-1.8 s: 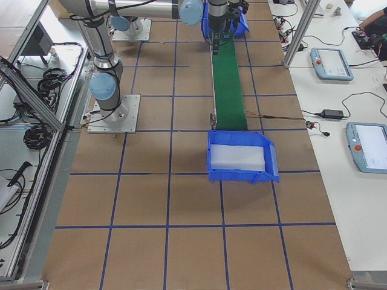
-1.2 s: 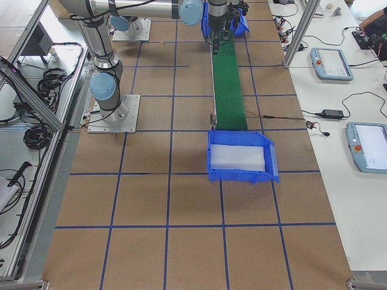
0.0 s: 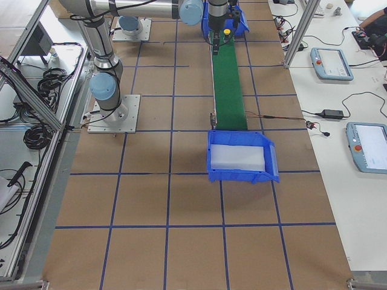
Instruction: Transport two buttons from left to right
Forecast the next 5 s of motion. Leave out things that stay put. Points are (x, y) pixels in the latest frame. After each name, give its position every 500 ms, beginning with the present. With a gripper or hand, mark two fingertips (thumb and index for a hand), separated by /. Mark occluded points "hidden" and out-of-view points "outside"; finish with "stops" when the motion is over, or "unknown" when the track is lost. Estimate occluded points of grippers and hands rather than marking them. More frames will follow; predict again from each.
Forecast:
yellow push button: (227, 34) (227, 36) (227, 37) (227, 39) (227, 39) hidden hidden hidden hidden (228, 47) (228, 48)
left gripper: (215, 55)/(216, 50) (216, 56)/(216, 51) (216, 57)/(216, 52) (214, 58)/(215, 53) (216, 64)/(215, 57) (222, 74)/(217, 65) (228, 85)/(219, 74) (240, 98)/(224, 90) (247, 105)/(227, 101) (248, 107)/(229, 107) (246, 107)/(227, 106)
right gripper: outside outside outside outside outside outside outside (223, 31)/(224, 27) (223, 32)/(224, 29) (225, 33)/(226, 29) (227, 21)/(227, 18)

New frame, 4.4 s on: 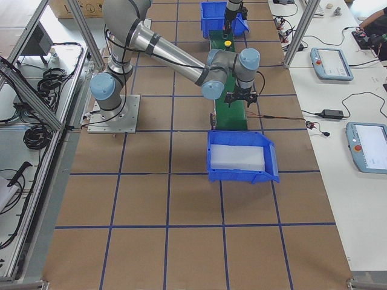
red push button: (226, 33) (226, 33) (226, 33) (226, 34) (226, 35) (226, 36) (226, 37) (226, 38) (226, 40) stops
left gripper: (249, 107)/(229, 107) (247, 107)/(228, 106) (245, 107)/(226, 106) (245, 105)/(226, 104) (244, 103)/(226, 103) (244, 101)/(226, 102) (244, 101)/(226, 102) (244, 101)/(226, 102) (244, 100)/(226, 101) stops
right gripper: (225, 35)/(226, 31) (227, 23)/(227, 20) (228, 12)/(229, 8) outside outside outside outside outside outside outside outside
human hand: outside outside outside outside outside outside outside outside outside (360, 25)/(357, 23) (350, 17)/(346, 17)

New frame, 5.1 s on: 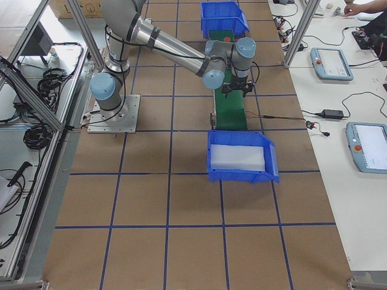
human hand: (347, 14)/(343, 16) (343, 12)/(339, 12) (339, 10)/(334, 9) stops

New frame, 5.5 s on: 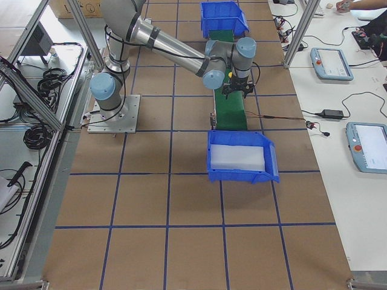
yellow push button: (232, 79) (232, 82) (232, 84) (232, 86) (233, 88) (233, 89) (234, 91) (234, 92) (239, 95) (245, 99) (245, 119)
left gripper: (245, 98)/(227, 99) (244, 97)/(226, 98) (243, 96)/(225, 97) (243, 95)/(225, 95) (243, 93)/(225, 94) (243, 92)/(224, 92) (242, 92)/(226, 92) (241, 92)/(227, 92) (245, 96)/(233, 96) (250, 99)/(239, 99) (250, 119)/(239, 119)

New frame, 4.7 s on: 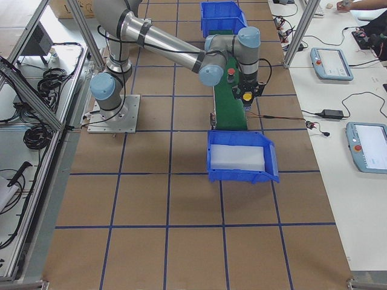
yellow push button: (247, 100) (243, 130) (239, 158) (238, 163) (238, 167) stops
red push button: (231, 75) (231, 77) (232, 79) (232, 81) (232, 82) (232, 85) hidden hidden hidden hidden hidden
left gripper: (252, 101)/(242, 101) (248, 131)/(238, 131) (244, 159)/(234, 159) (245, 163)/(233, 163) (246, 162)/(232, 163) (254, 125)/(234, 129) (251, 113)/(231, 116) (246, 110)/(226, 111) (244, 108)/(225, 108) stops

